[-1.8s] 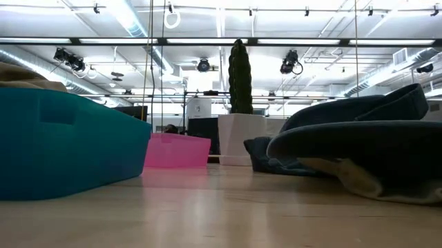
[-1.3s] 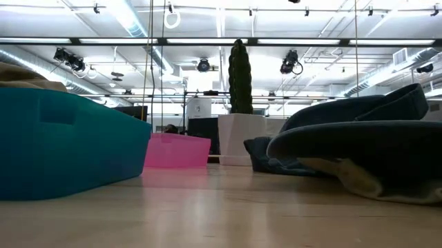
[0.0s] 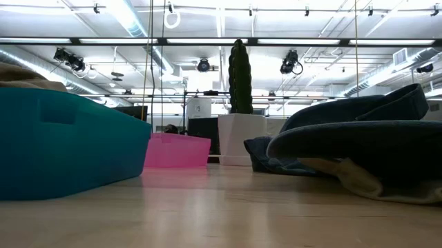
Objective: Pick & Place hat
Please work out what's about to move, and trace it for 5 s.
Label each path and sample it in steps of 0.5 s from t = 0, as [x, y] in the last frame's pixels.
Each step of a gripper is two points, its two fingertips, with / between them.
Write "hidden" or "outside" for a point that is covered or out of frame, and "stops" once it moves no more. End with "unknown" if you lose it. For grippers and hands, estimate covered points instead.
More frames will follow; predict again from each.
tan baseball cap: hidden [212, 3] [180, 14] [128, 29] [64, 46] [39, 57] [41, 63] [31, 72] [19, 82] [11, 91] [9, 93]
robot's left gripper: outside outside outside outside outside [78, 8]/[76, 8] [73, 50]/[70, 51] [35, 55]/[31, 56] outside outside outside

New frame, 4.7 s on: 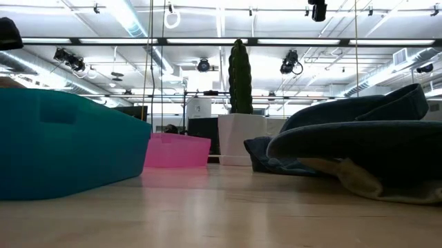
dark blue baseball cap: [360, 134] [360, 134] [360, 134] [360, 134] [360, 134] [360, 134] [360, 134] [360, 134] [360, 134] [362, 103] [364, 63]
robot's right gripper: outside outside outside outside/[297, 8] outside/[322, 17] [328, 21]/[326, 46] [340, 84]/[336, 96] [357, 80]/[349, 96] [357, 77]/[350, 95] [372, 108]/[367, 120] [373, 97]/[373, 98]

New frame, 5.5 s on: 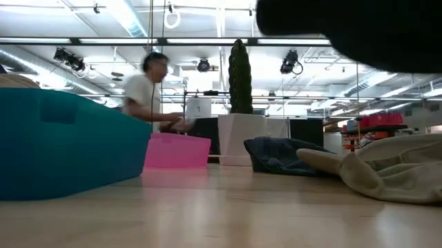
robot's right gripper: [364, 27]/[363, 28] outside outside outside outside outside outside outside outside outside outside

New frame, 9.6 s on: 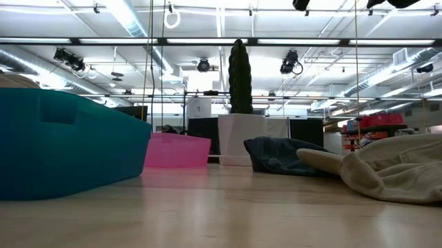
dark blue baseball cap: hidden hidden hidden hidden [211, 3] [178, 20] [155, 53] [153, 90] [153, 107] [153, 111] [153, 115]
robot's left gripper: outside outside outside outside outside outside [169, 15]/[170, 14] [175, 51]/[175, 50] [161, 77]/[161, 77] [161, 85]/[162, 84] [173, 96]/[174, 95]
robot's right gripper: outside outside outside outside outside outside/[289, 23] [289, 7]/[289, 23] [287, 10]/[287, 22] stops

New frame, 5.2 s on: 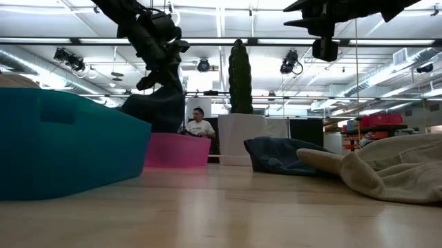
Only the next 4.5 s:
dark blue baseball cap: [153, 117] [149, 121] [144, 125] [138, 127] [135, 129] hidden hidden hidden hidden hidden
robot's left gripper: [181, 91]/[182, 91] [165, 102]/[166, 101] [153, 116]/[154, 115] [144, 118]/[145, 118] [142, 118]/[145, 118] [137, 108]/[149, 104] [151, 48]/[160, 36] outside outside outside
robot's right gripper: [285, 13]/[286, 24] [285, 13]/[286, 24] [285, 14]/[285, 25] [285, 14]/[285, 25] [285, 14]/[285, 25] [286, 18]/[287, 34] [294, 64]/[299, 75] [311, 66]/[317, 74] [309, 92]/[316, 101] [307, 124]/[315, 134]

